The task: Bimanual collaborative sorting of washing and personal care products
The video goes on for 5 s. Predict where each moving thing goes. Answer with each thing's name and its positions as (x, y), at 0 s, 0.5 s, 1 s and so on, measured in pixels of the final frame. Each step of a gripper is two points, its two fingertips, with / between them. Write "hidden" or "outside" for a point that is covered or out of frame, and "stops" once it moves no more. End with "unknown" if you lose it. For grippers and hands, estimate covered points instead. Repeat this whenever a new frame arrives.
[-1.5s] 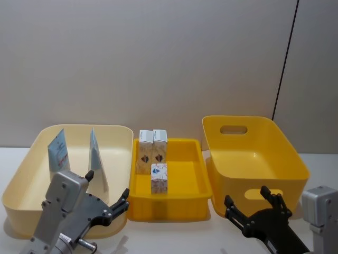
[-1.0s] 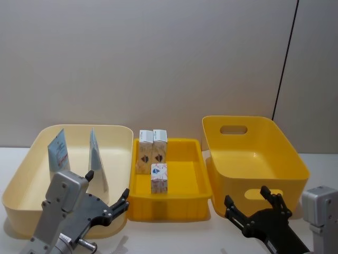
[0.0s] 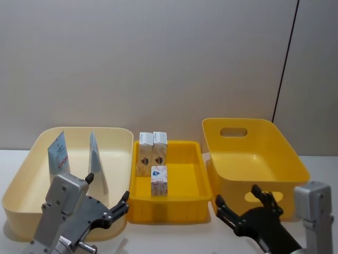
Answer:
robot's right gripper: (218, 197)/(253, 186) (180, 190)/(214, 176) (173, 176)/(207, 163) (170, 167)/(203, 156) (157, 169)/(190, 158) (152, 176)/(185, 165) (146, 180)/(178, 170) (145, 181)/(177, 171) (145, 180)/(177, 172) (147, 178)/(174, 171) (154, 176)/(168, 173)

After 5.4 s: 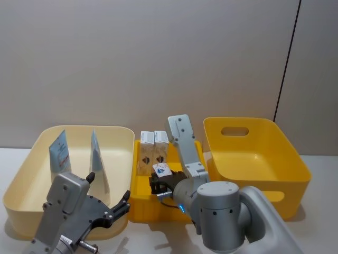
pink and white patterned carton: (162, 182) (168, 159) (178, 123) (200, 92) (236, 84) (245, 104) (237, 138) (239, 162) (250, 167) stops
robot's left gripper: (92, 173)/(126, 191) (92, 173)/(126, 191) (92, 173)/(126, 191) (92, 173)/(126, 191) (92, 173)/(126, 191) (92, 173)/(126, 191) (92, 173)/(126, 191) (92, 173)/(126, 191) (86, 170)/(120, 188) (50, 161)/(88, 178) (30, 165)/(69, 178)
robot's right gripper: (154, 176)/(168, 173) (154, 160)/(167, 157) (160, 119)/(174, 116) (194, 80)/(208, 77) (235, 75)/(250, 72) (240, 96)/(254, 93) (233, 107)/(247, 104) (224, 112)/(252, 105) (221, 114)/(254, 106) stops

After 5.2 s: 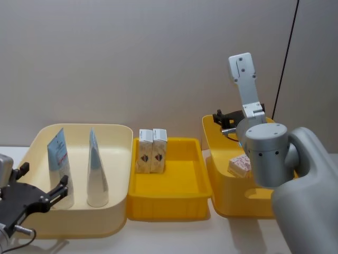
robot's left gripper: (27, 165)/(65, 178) (24, 163)/(59, 175) (32, 159)/(65, 171) (38, 157)/(70, 169) (43, 154)/(73, 166) (49, 154)/(70, 163) (54, 157)/(65, 161) stops

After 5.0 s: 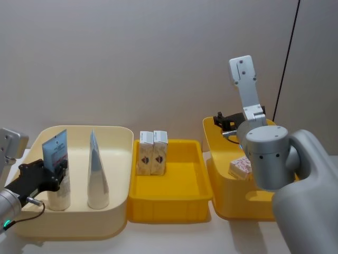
blue and white cleanser tube: (57, 170) (55, 146) (53, 108) (52, 70) (59, 55) (70, 57) (74, 63) (74, 68) (68, 73) (68, 69) (73, 67)
robot's left gripper: (55, 157)/(64, 160) (53, 133)/(62, 137) (51, 92)/(61, 97) (48, 55)/(59, 60) (56, 40)/(66, 45) (70, 45)/(79, 49) (76, 49)/(85, 53) (74, 55)/(83, 60) (67, 61)/(76, 65) (68, 55)/(77, 60) (72, 55)/(81, 59)
robot's right gripper: (221, 114)/(253, 106) (221, 114)/(253, 106) (221, 114)/(253, 106) (219, 114)/(251, 105) (205, 105)/(237, 94) (188, 101)/(218, 86) (171, 107)/(199, 89) (148, 115)/(174, 94) (132, 119)/(157, 96) (119, 126)/(141, 102) (104, 125)/(127, 101)

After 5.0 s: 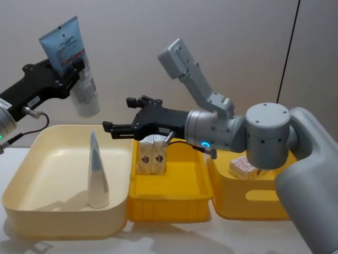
blue and white cleanser tube: (72, 67) (74, 71) (77, 71) (79, 71) (80, 71) (80, 71) (80, 71) (80, 71) (80, 70) (84, 69) (87, 68)
robot's left gripper: (72, 54)/(81, 59) (74, 58)/(82, 62) (75, 59)/(84, 63) (78, 60)/(87, 64) (81, 60)/(90, 65) (81, 61)/(90, 65) (81, 60)/(90, 65) (81, 60)/(90, 64) (81, 60)/(89, 64) (81, 60)/(90, 64) (75, 55)/(98, 68)
robot's right gripper: (105, 125)/(127, 101) (98, 123)/(122, 98) (91, 123)/(114, 98) (84, 120)/(108, 96) (79, 117)/(104, 93) (76, 115)/(100, 92) (75, 113)/(99, 91) (79, 110)/(96, 94) stops

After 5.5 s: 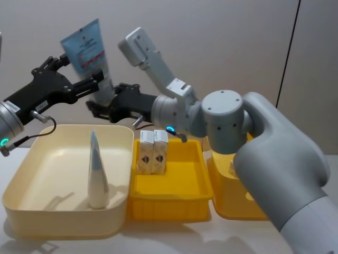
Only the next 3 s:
blue and white cleanser tube: (91, 67) (133, 63) (175, 60) (218, 57) (244, 86) (253, 98) (262, 137)
robot's right gripper: (91, 103)/(108, 88) (130, 90)/(147, 77) (172, 81)/(191, 71) (209, 88)/(229, 81) (238, 114)/(257, 108) (248, 125)/(269, 119) (247, 130)/(276, 121)

